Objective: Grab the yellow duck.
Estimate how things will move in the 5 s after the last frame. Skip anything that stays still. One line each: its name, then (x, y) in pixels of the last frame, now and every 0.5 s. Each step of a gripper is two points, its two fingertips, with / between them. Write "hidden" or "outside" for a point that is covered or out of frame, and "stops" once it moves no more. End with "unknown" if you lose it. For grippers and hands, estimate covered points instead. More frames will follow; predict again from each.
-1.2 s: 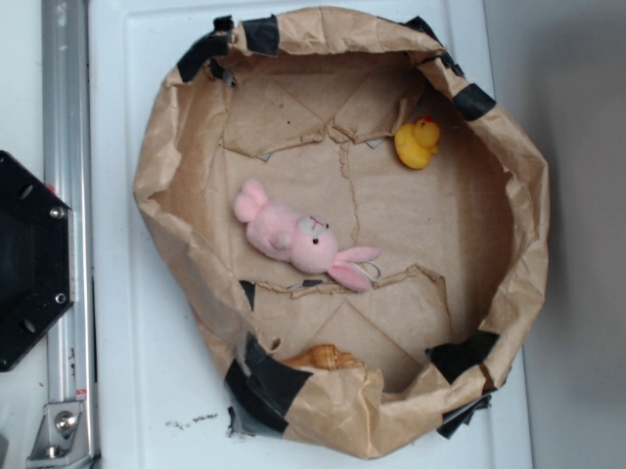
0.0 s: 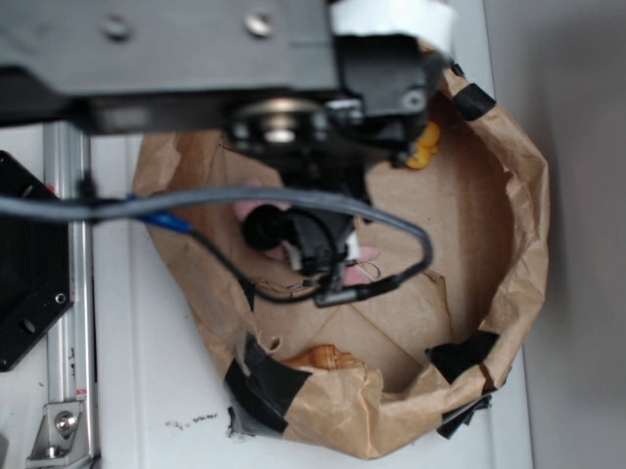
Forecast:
black robot gripper: (305, 234)/(305, 93) (337, 236)/(341, 94) (370, 237)/(377, 96) (355, 239)/(363, 106) (360, 226)/(366, 104) (382, 214)/(387, 103) (401, 206)/(406, 103) (401, 203)/(408, 107) (399, 200)/(406, 112) (401, 193)/(409, 122) (398, 206)/(405, 145)

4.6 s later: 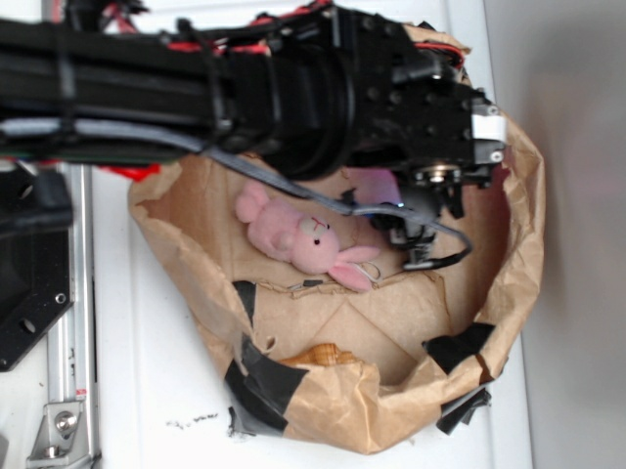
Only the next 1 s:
black robot gripper: (403, 191)/(411, 125) (397, 210)/(403, 150) (392, 229)/(396, 176)

